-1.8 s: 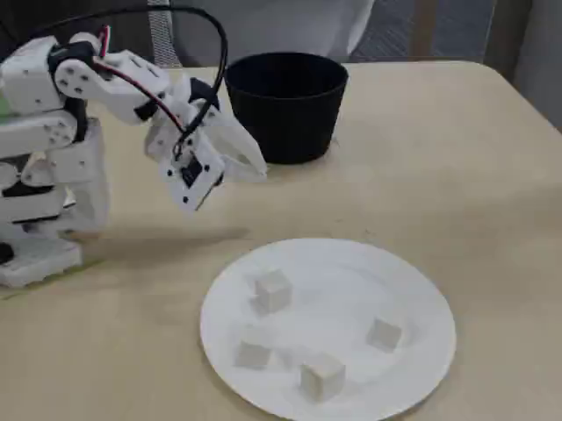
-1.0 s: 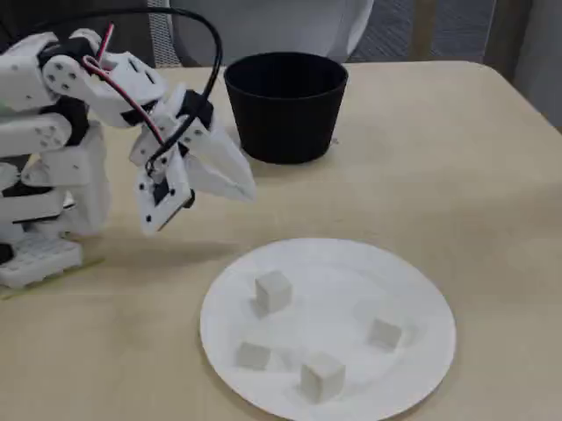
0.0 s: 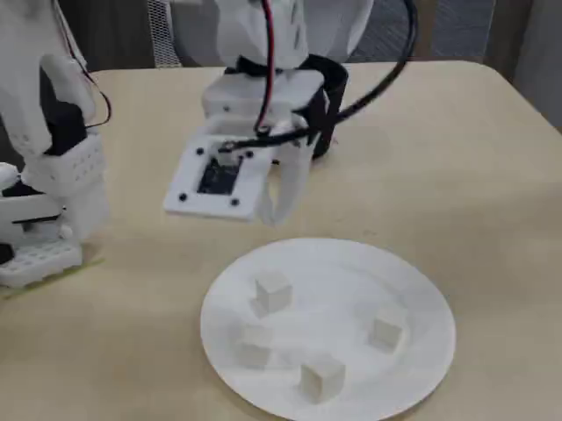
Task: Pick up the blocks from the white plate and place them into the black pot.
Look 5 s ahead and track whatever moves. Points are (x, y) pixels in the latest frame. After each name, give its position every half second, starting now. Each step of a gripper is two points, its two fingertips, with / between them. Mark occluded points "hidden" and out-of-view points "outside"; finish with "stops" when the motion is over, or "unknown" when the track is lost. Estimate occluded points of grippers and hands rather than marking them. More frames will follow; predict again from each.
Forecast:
white cube: (387, 331) (387, 331) (387, 331) (387, 331) (391, 268) (398, 162) (405, 57) hidden hidden hidden hidden
gripper: (275, 229)/(275, 229) (331, 269)/(363, 274) (340, 293)/(415, 309) (362, 314)/(430, 333) (360, 326)/(409, 342) (398, 320)/(420, 324) (439, 98)/(463, 84) outside (285, 49)/(293, 36) (294, 57)/(302, 42) (284, 135)/(284, 135)

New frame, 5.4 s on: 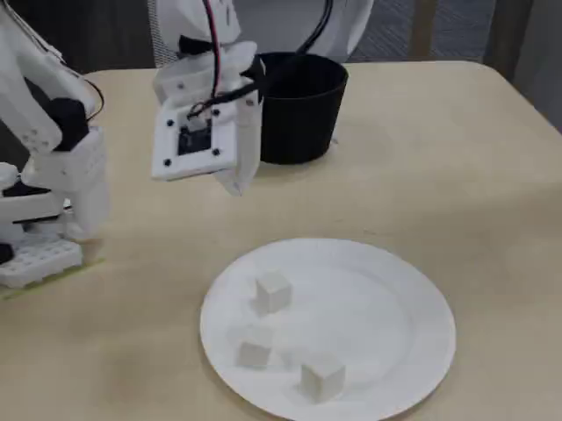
white cube: (273, 291) (273, 291) (273, 291) (273, 291) (273, 291) (273, 291) (273, 291) hidden (322, 21) (300, 2) hidden
gripper: (240, 195)/(240, 195) (231, 233)/(231, 233) (242, 259)/(242, 259) (235, 273)/(276, 271) (232, 276)/(299, 271) (229, 284)/(284, 281) (237, 290)/(257, 290) (331, 194)/(354, 187) outside (292, 38)/(301, 25) (283, 60)/(305, 30)

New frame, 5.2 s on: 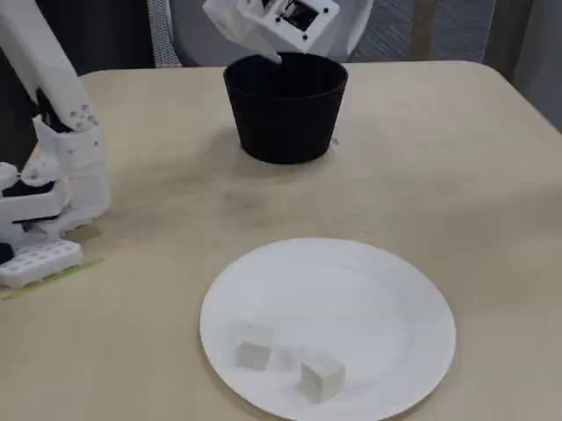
white cube: (256, 347) (256, 347) (256, 347) (256, 347) (256, 347) (256, 347) (269, 330) (303, 287) (324, 261) hidden hidden
gripper: (281, 60)/(293, 46) (303, 122)/(303, 122) (200, 266)/(200, 266) (220, 315)/(227, 315) (212, 325)/(282, 334) (222, 330)/(283, 336) (229, 345)/(278, 350) (246, 348)/(268, 350) (364, 155)/(383, 142) (309, 22)/(318, 7) (292, 42)/(299, 28)

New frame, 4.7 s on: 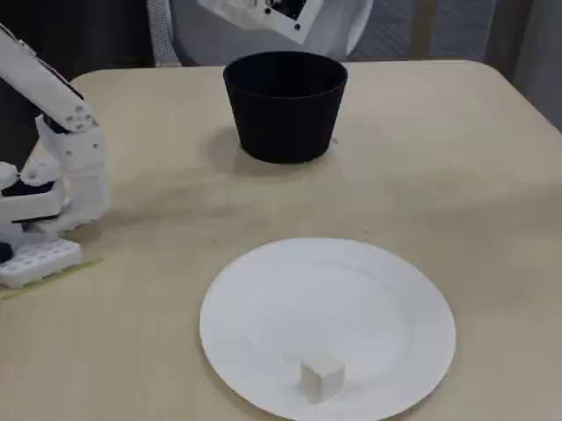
white cube: (322, 377) (322, 377) (322, 377) (322, 377) (322, 377) (322, 377) (322, 377) (328, 318) (342, 170) (356, 23) (310, 57)
gripper: (298, 27)/(306, 11) (290, 45)/(306, 14) (298, 49)/(299, 47) (308, 166)/(308, 166) (242, 296)/(242, 296) (282, 324)/(350, 352) (307, 355)/(367, 381) (300, 371)/(330, 389) (375, 302)/(398, 303) (347, 36)/(358, 19) (277, 40)/(284, 23)

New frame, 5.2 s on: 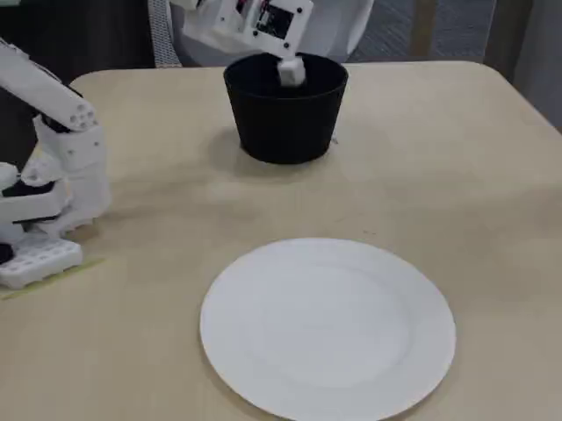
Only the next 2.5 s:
gripper: (278, 45)/outside (273, 95)/(273, 95) (247, 168)/(247, 168) (237, 206)/(237, 206) stops

